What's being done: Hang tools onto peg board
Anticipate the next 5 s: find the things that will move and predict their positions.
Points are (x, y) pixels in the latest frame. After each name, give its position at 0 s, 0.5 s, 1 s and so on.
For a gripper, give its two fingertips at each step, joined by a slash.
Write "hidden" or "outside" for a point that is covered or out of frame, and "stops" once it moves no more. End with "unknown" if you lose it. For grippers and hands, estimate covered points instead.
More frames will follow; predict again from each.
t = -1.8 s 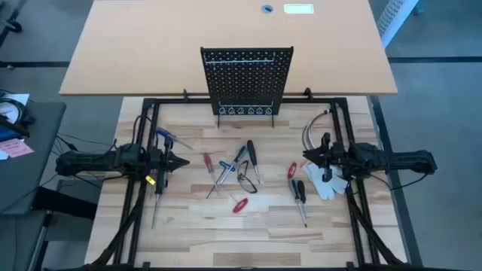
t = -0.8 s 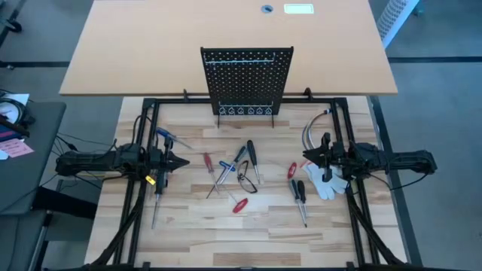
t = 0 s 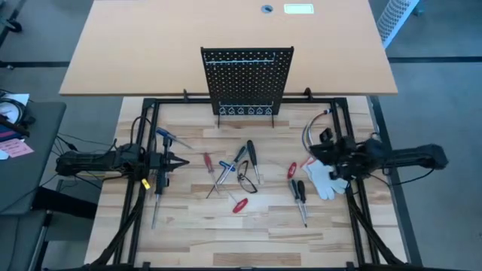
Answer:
safety glasses: (246, 177) (246, 177) (246, 177) (245, 176) (244, 175) (245, 172) (249, 157) (254, 118) (260, 88) (269, 85) (270, 83)
black-handled screwdriver: (253, 158) (253, 158) (253, 158) (253, 158) (253, 158) (256, 158) (261, 158) (267, 158) stops
robot's right gripper: (308, 151)/(307, 148) (279, 153)/(280, 147) (263, 194)/(263, 182) (250, 199)/(251, 189) (247, 194)/(247, 189) (247, 193)/(247, 192) (252, 184)/(252, 184) (256, 127)/(257, 126) (264, 106)/(264, 106) (274, 105)/(274, 105) (278, 99)/(278, 99)

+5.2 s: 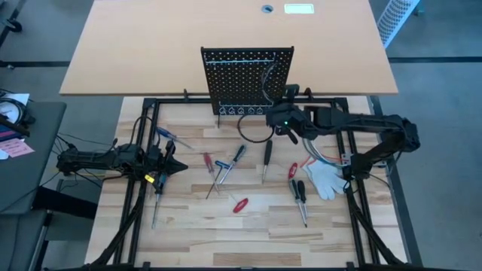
safety glasses: (270, 83) (269, 84) (275, 97) (287, 117) (298, 137) (299, 141) (296, 140) (286, 137) (278, 123) (274, 105) (270, 86)
robot's right gripper: (276, 100)/(276, 99) (278, 102)/(278, 101) (280, 102)/(281, 98) (280, 116)/(281, 106) (292, 153)/(294, 145) (286, 156)/(291, 148) (289, 154)/(292, 150) (289, 157)/(289, 156) (270, 125)/(270, 125) (272, 99)/(272, 99) (274, 97)/(274, 97)

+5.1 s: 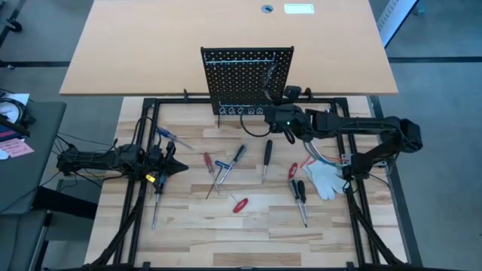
safety glasses: (270, 82) (263, 92) (268, 83) (269, 80) (269, 80) (269, 80) (265, 87) (244, 124) (227, 153) stops
robot's right gripper: (274, 97)/(274, 97) (270, 105)/(270, 105) (273, 96)/(273, 96) (275, 93)/(275, 93) (274, 96)/(274, 95) (273, 97)/(274, 96) (271, 105)/(274, 97) (273, 118)/(276, 108) (257, 150)/(257, 140) (230, 172)/(228, 161) (227, 170)/(225, 161)

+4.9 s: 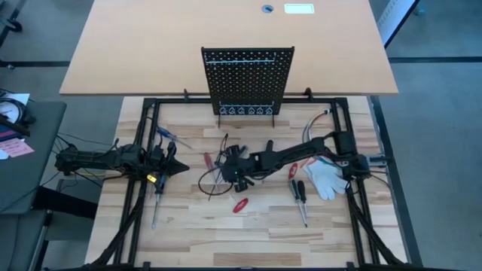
safety glasses: (223, 151) (225, 151) (224, 150) (219, 154) (220, 151) (219, 151) (218, 153) (219, 152) (221, 153) (224, 154) (238, 139)
robot's right gripper: (226, 171)/(225, 162) (218, 168)/(216, 160) (218, 170)/(217, 163) (232, 169)/(232, 165) (234, 154)/(234, 144) (215, 141)/(217, 138) (217, 142)/(217, 140) (233, 148)/(234, 138) (232, 157)/(232, 150) (233, 154)/(233, 153) (248, 143)/(248, 142)

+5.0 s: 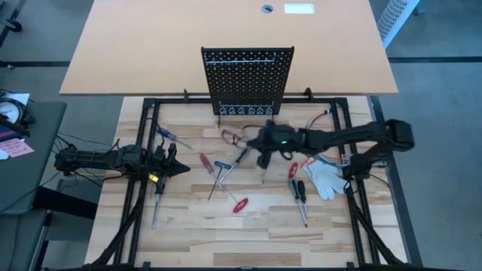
safety glasses: (238, 139) (259, 93) (265, 83) (268, 81) (271, 80) stops
robot's right gripper: (248, 143)/(248, 142) (270, 100)/(271, 100) (275, 90)/(276, 89) (278, 87)/(278, 86) (282, 87)/(283, 86) (280, 92)/(283, 88) (277, 95)/(281, 88) (279, 104)/(283, 97) (274, 136)/(279, 128) (266, 158)/(272, 152) (262, 148)/(270, 144)

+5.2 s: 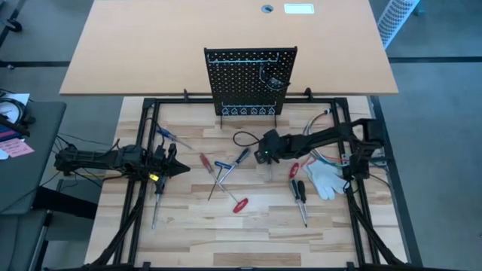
black-handled screwdriver: (270, 159) (264, 158) (258, 157) (253, 157) (253, 160) (252, 164) (253, 166) (254, 162) stops
robot's left gripper: (190, 170)/(190, 170) (190, 171)/(190, 171) (192, 165)/(192, 165) (214, 163)/(214, 165) (252, 160)/(253, 171) (256, 161)/(256, 169) (256, 169)/(256, 170) (254, 168)/(254, 168) (253, 166)/(253, 166) stops
robot's right gripper: (262, 150)/(270, 146) (262, 151)/(266, 148) (251, 150)/(253, 145) (248, 158)/(248, 152) (248, 165)/(248, 158) (248, 167)/(249, 160) (247, 168)/(247, 161) (248, 168)/(250, 155) (257, 159)/(260, 151) (257, 158)/(259, 151) (255, 157)/(259, 144)

